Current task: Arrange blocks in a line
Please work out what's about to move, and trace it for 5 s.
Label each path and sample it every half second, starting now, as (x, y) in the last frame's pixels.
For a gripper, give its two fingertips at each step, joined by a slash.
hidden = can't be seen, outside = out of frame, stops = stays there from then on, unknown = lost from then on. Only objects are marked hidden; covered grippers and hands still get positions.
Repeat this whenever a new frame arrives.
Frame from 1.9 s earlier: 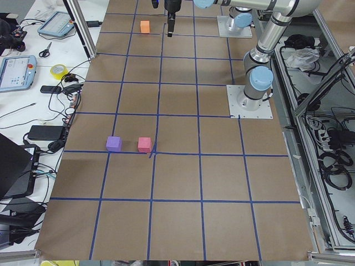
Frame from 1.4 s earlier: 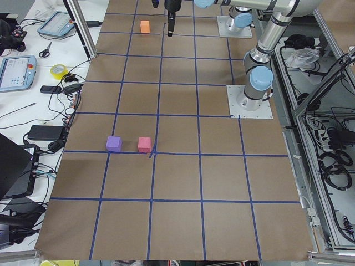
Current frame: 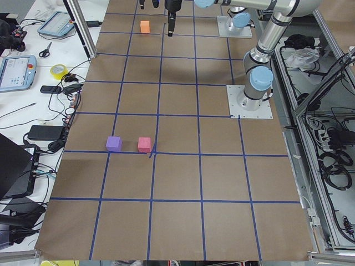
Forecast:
orange block: (145, 27) (145, 27) (145, 27) (145, 27) (143, 27) (140, 28) (141, 37) (145, 48) (147, 51) (148, 54) (149, 56)
robot's right gripper: (143, 9)/(144, 2) (142, 14)/(143, 7) (141, 19)/(142, 11) (143, 26)/(144, 19) (144, 30)/(145, 23) (141, 30)/(142, 26) (139, 39)/(140, 34) (144, 52)/(145, 47) (147, 56)/(148, 51) stops

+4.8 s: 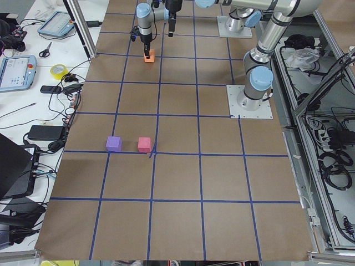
robot's left gripper: (170, 37)/(170, 26) (170, 37)/(170, 26) (169, 39)/(169, 28) (159, 50)/(159, 39) (150, 54)/(150, 44) (148, 54)/(148, 45) (148, 58)/(149, 49) (149, 59)/(150, 50) (148, 60)/(149, 52) (148, 59)/(148, 54) (146, 57)/(146, 52)
robot's right gripper: (148, 59)/(149, 53) (145, 52)/(146, 44) (144, 25)/(146, 17) (154, 1)/outside outside stops

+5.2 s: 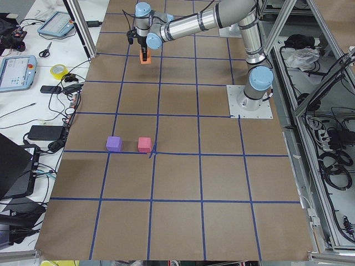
orange block: (145, 57) (144, 74) (143, 91) (138, 107) (132, 122) (125, 136) (126, 138) (126, 140) (127, 142) stops
robot's left gripper: (145, 61)/(144, 55) (141, 78)/(141, 72) (141, 104)/(141, 97) (133, 123)/(134, 116) (127, 137)/(127, 129) (124, 142)/(125, 134) (125, 143)/(126, 135) (124, 144)/(126, 136) (125, 146)/(126, 138) stops

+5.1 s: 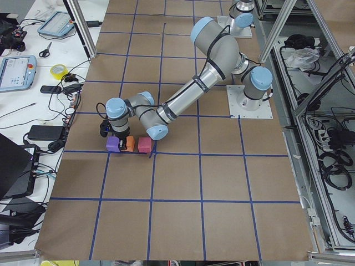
robot's left gripper: (125, 148)/(126, 140) (126, 149)/(127, 141) (127, 154)/(128, 142) (127, 154)/(129, 140) (127, 151)/(129, 136) (127, 146)/(130, 131) (130, 133)/(133, 118) (145, 112)/(147, 97) (155, 83)/(155, 69) (157, 46)/(155, 34) (161, 29)/(159, 19)

